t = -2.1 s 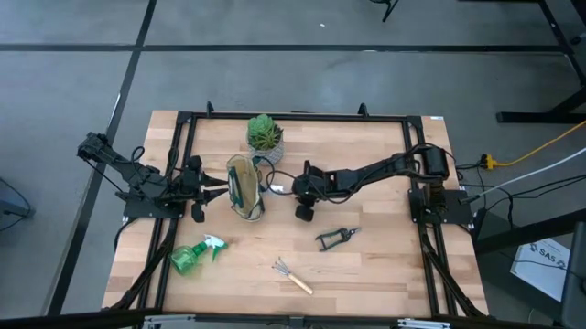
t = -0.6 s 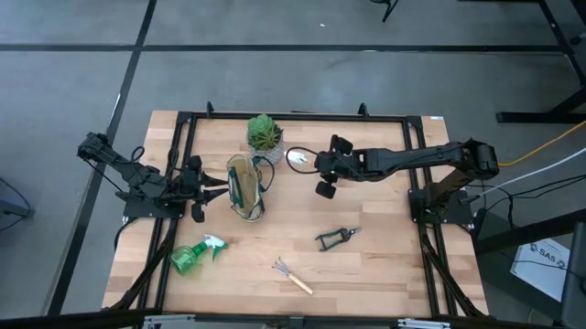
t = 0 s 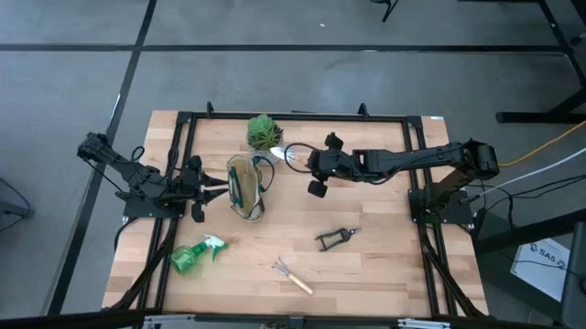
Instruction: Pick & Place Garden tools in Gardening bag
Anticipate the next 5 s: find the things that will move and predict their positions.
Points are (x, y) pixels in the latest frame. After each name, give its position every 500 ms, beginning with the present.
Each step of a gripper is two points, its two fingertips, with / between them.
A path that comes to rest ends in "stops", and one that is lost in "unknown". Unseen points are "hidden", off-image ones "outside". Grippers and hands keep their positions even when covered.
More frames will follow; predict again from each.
wooden-handled trowel: (294, 159) (280, 179) (276, 196) (269, 197) (261, 189) (259, 178) (257, 168) (263, 164) (264, 165) (260, 172) (257, 175)
robot's right gripper: (306, 165)/(308, 161) (290, 183)/(291, 179) (290, 199)/(289, 195) (283, 192)/(283, 187) (271, 190)/(271, 185) (269, 175)/(269, 170) (273, 167)/(272, 162) (282, 170)/(282, 165) (283, 161)/(281, 157) (273, 167)/(271, 165) (262, 168)/(259, 168)

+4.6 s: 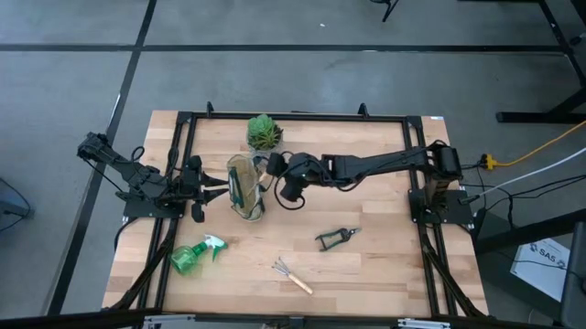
wooden-handled trowel: (260, 175) (256, 176) (253, 177) (252, 179) (250, 182) (247, 185) (245, 186) stops
robot's right gripper: (271, 168)/(268, 167) (260, 167)/(257, 167) (259, 164)/(257, 165) (258, 167)/(253, 168) (253, 167)/(249, 165) (253, 172)/(248, 169) (252, 175)/(248, 172) (252, 173)/(248, 172) (252, 171)/(248, 171) (248, 171)/(243, 166) (244, 151)/(245, 135)

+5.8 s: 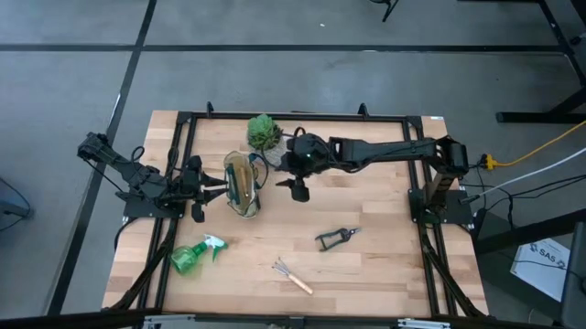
robot's right gripper: (276, 184)/(275, 171) (293, 202)/(294, 192) (294, 220)/(294, 209) (297, 225)/(296, 215) (310, 244)/(306, 234) (326, 261)/(322, 251) (337, 268)/(335, 257) (341, 269)/(339, 259) (336, 261)/(334, 251) (333, 257)/(332, 246) (329, 247)/(329, 236)

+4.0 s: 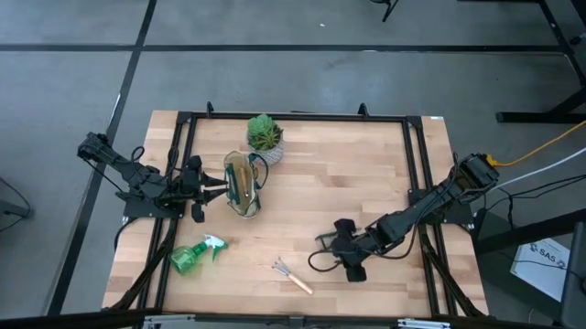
green pruning shears: (337, 238) (337, 238) (337, 238) (337, 238) (337, 238) (331, 238) (326, 238) (320, 238) (312, 238) (304, 238) (298, 235)
robot's right gripper: (336, 261)/(334, 251) (333, 257)/(332, 246) (329, 247)/(329, 236) (330, 241)/(329, 230) (337, 237)/(336, 229) (335, 238)/(334, 234) (328, 238)/(328, 236) (318, 237)/(318, 235) (311, 236)/(311, 234) (300, 237)/(300, 235) (294, 234)/(294, 232)

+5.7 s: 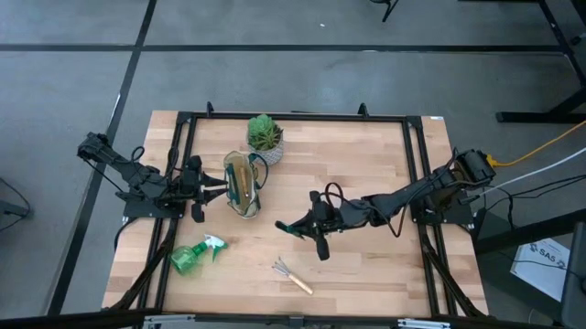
green pruning shears: (295, 231) (283, 235) (272, 239) (265, 220) (262, 196) (260, 178) (246, 182) (245, 181) (244, 180) stops
robot's right gripper: (289, 230)/(289, 228) (287, 231)/(287, 229) (267, 239)/(266, 237) (257, 219)/(257, 217) (253, 195)/(253, 193) (253, 177)/(253, 175) (242, 181)/(242, 180) (238, 184)/(238, 183) (239, 180)/(239, 178) (239, 181)/(239, 179) (235, 178)/(235, 177)

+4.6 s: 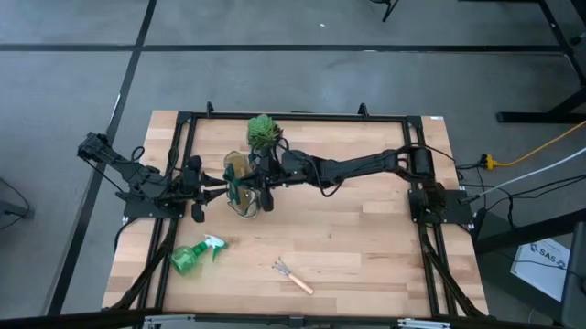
robot's right gripper: (239, 182)/(239, 180) (235, 177)/(235, 175) (234, 181)/(234, 179) (235, 180)/(236, 179) (237, 172)/(238, 170) (239, 173)/(240, 171) (238, 174)/(239, 172) (236, 178)/(238, 172) (255, 213)/(255, 207) (285, 241)/(282, 234) (302, 250)/(299, 244)

